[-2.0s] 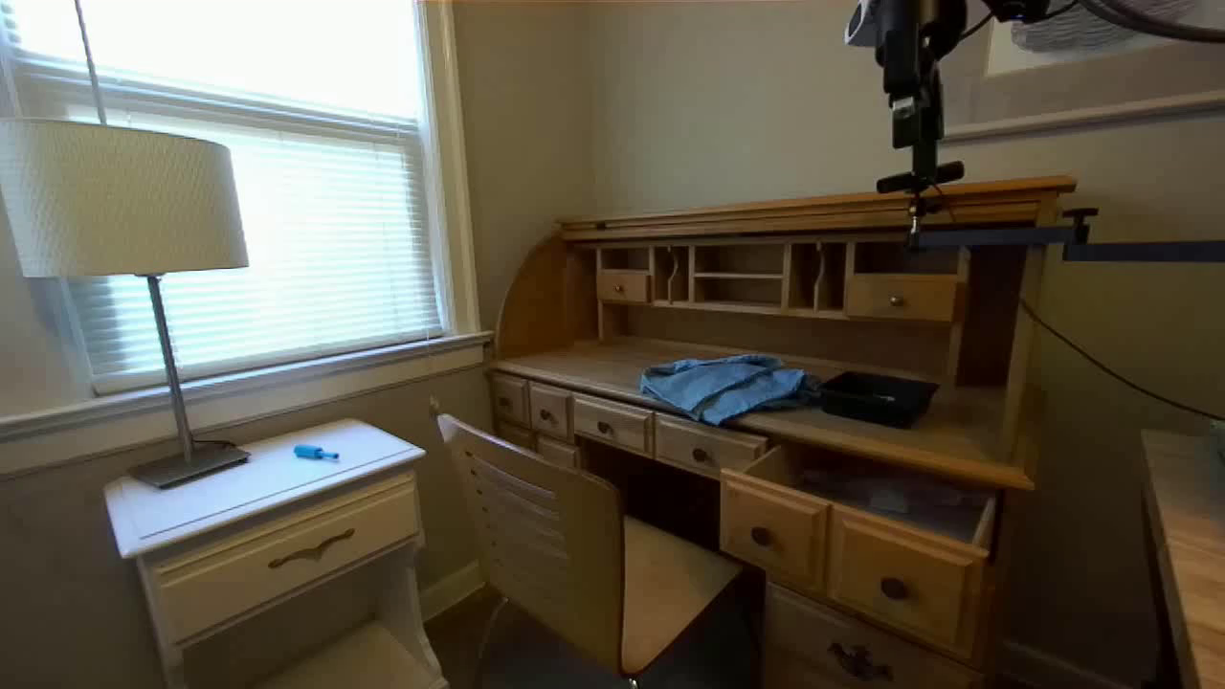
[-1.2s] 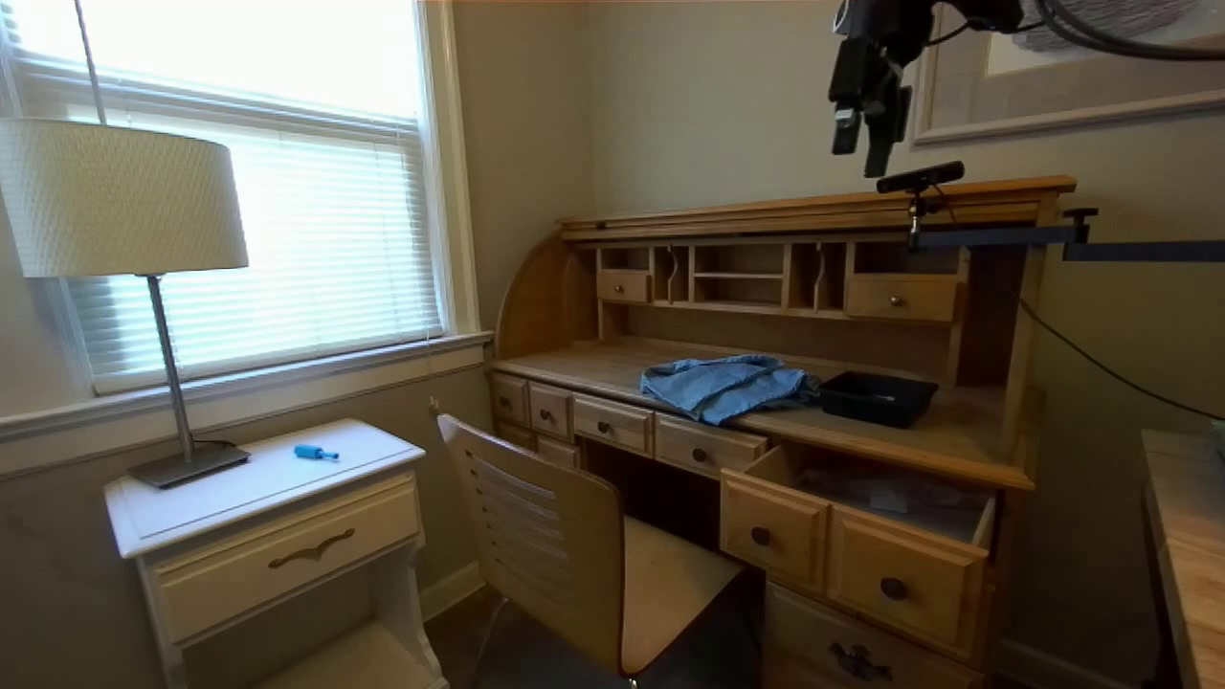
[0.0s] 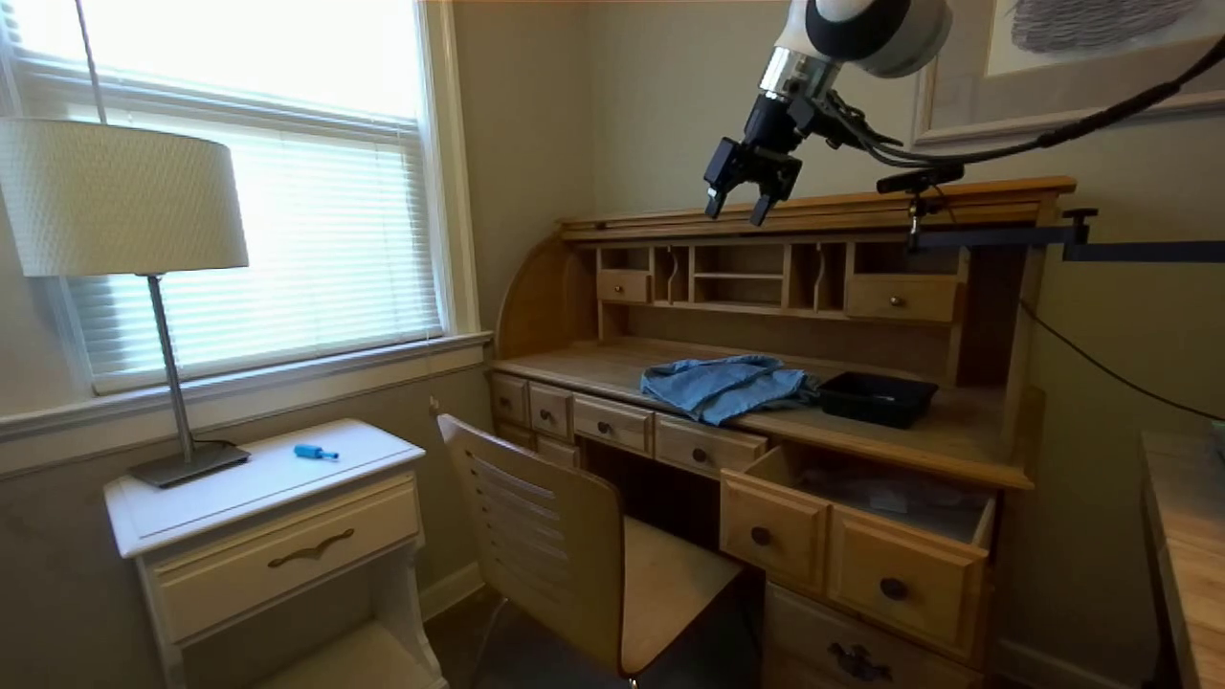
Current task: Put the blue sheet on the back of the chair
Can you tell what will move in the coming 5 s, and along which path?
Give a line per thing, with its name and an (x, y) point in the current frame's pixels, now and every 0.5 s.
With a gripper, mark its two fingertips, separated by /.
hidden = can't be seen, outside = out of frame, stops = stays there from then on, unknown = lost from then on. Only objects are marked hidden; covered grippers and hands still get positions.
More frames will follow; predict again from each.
gripper: (753, 224)/(712, 218) (766, 229)/(723, 229) (716, 256)/(670, 261) (698, 303)/(653, 315) (688, 308)/(645, 321) (695, 337)/(657, 354) (696, 347)/(663, 366) (706, 355)/(673, 375) (699, 375)/(668, 397) stops

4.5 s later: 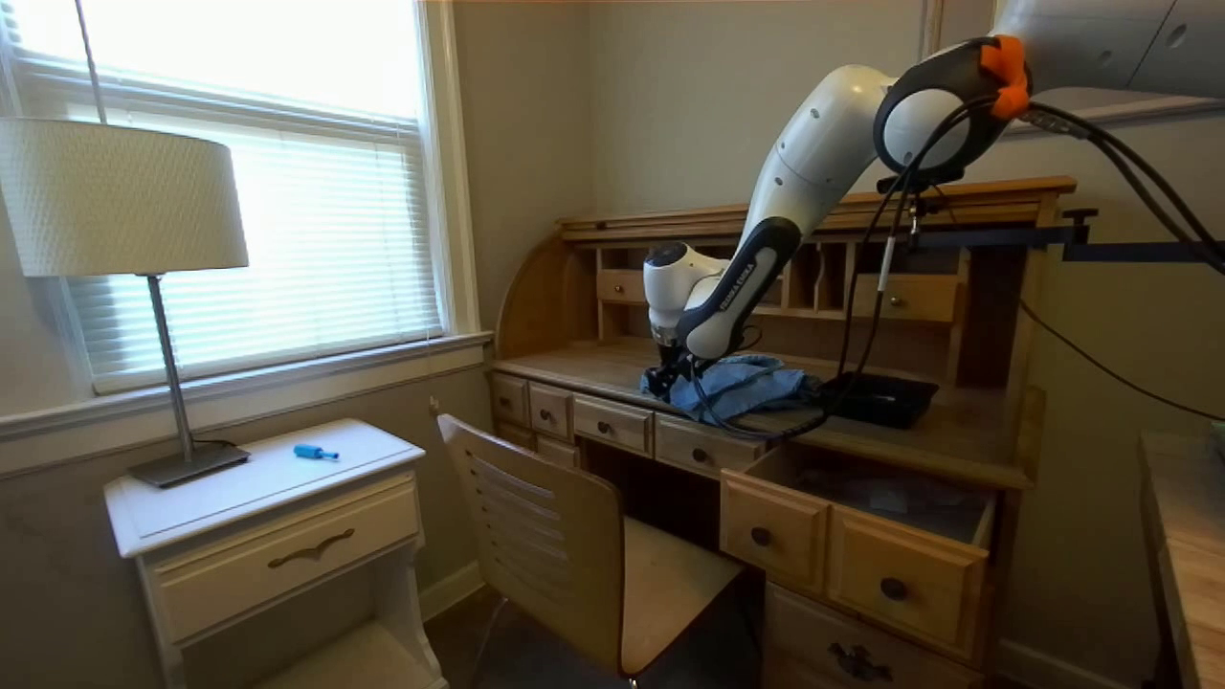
blue sheet: (727, 387) (727, 387) (727, 387) (727, 387) (721, 387) (716, 387) (695, 390) (654, 399) (612, 408) (571, 435) (542, 433)
gripper: (697, 377)/(668, 399) (700, 377)/(671, 401) (691, 386)/(665, 409) (681, 399)/(668, 411) (674, 402)/(674, 403) (659, 384)/(659, 384) (613, 330)/(612, 330) (579, 285)/(579, 285) (570, 257)/(570, 257) (562, 270)/(561, 270) (502, 264)/(502, 264)

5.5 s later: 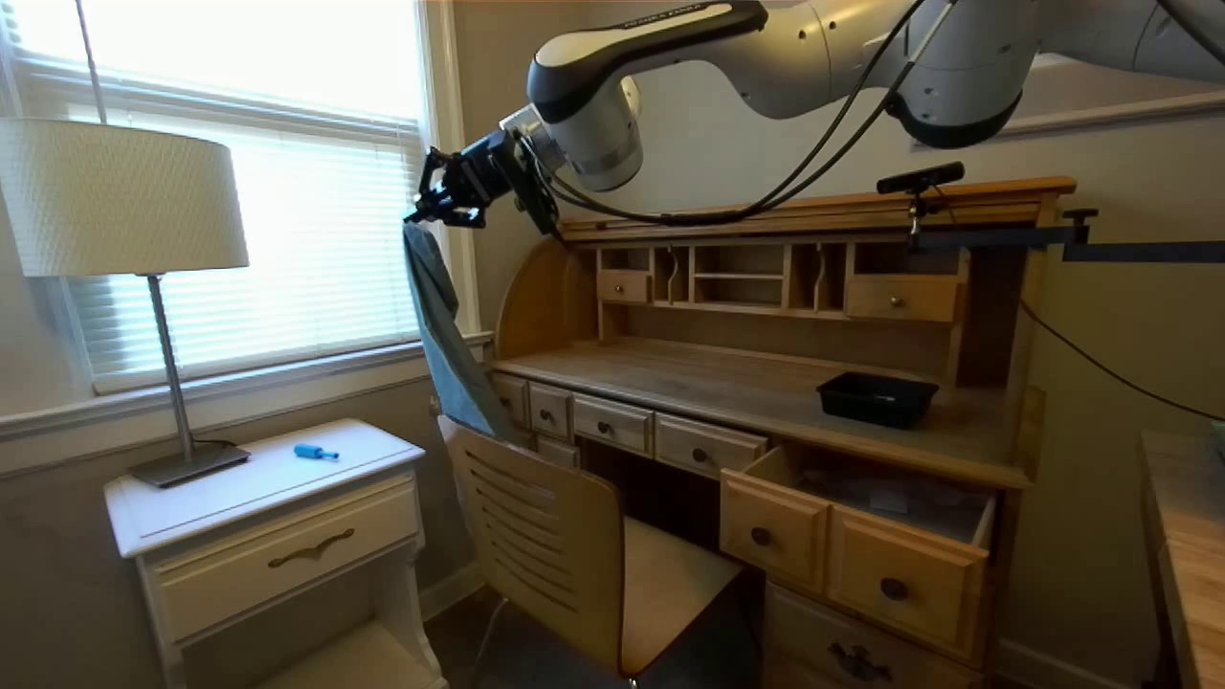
blue sheet: (490, 415) (467, 392) (476, 422) (488, 455) (484, 462) (464, 445) (445, 428) (435, 422) (435, 429) (446, 449) (470, 474)
gripper: (409, 223)/(409, 223) (346, 196)/(345, 195) (326, 185)/(325, 184) (389, 328)/(389, 328) (392, 341)/(392, 340) (382, 329)/(382, 328) (331, 239)/(331, 238) (295, 213)/(295, 213) (304, 227)/(304, 227) (320, 267)/(320, 267) (340, 356)/(341, 356)

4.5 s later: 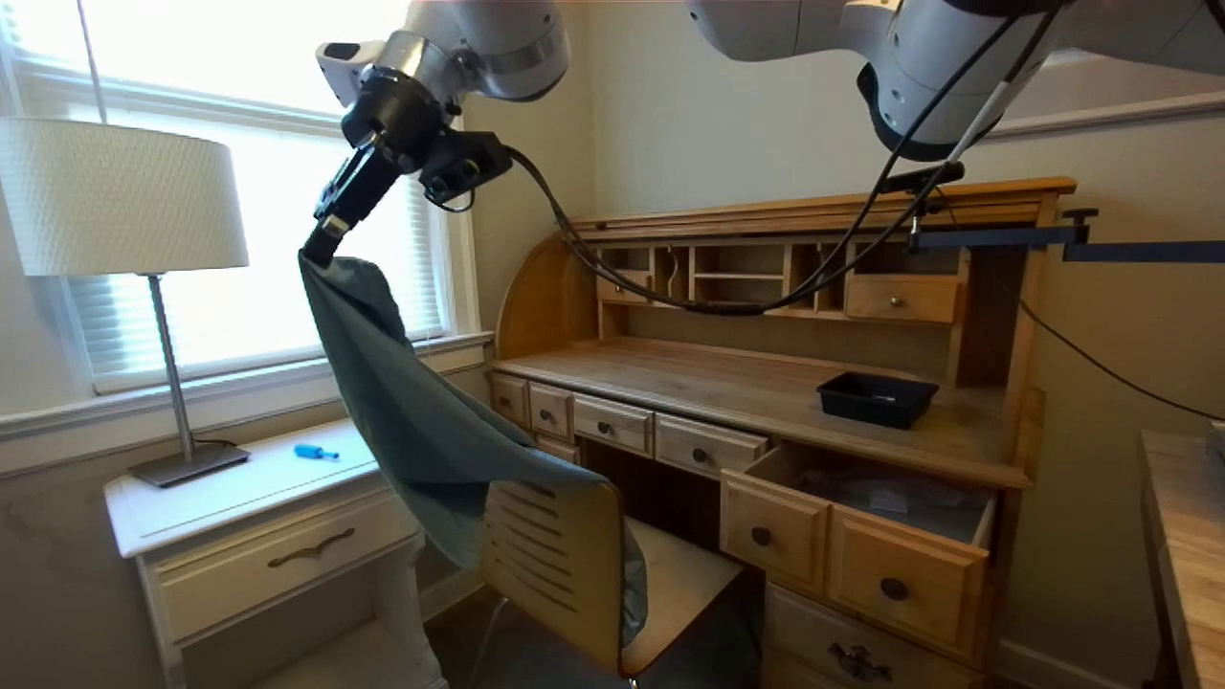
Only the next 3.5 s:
blue sheet: (444, 448) (468, 472) (493, 496) (499, 504) (505, 511) (513, 553) (546, 549) (540, 553)
gripper: (320, 262)/(320, 262) (336, 350)/(337, 350) (375, 402)/(375, 402) (363, 383)/(363, 383) (385, 394)/(385, 394) (390, 402)/(395, 405) (358, 360)/(370, 362) (392, 269)/(396, 253)

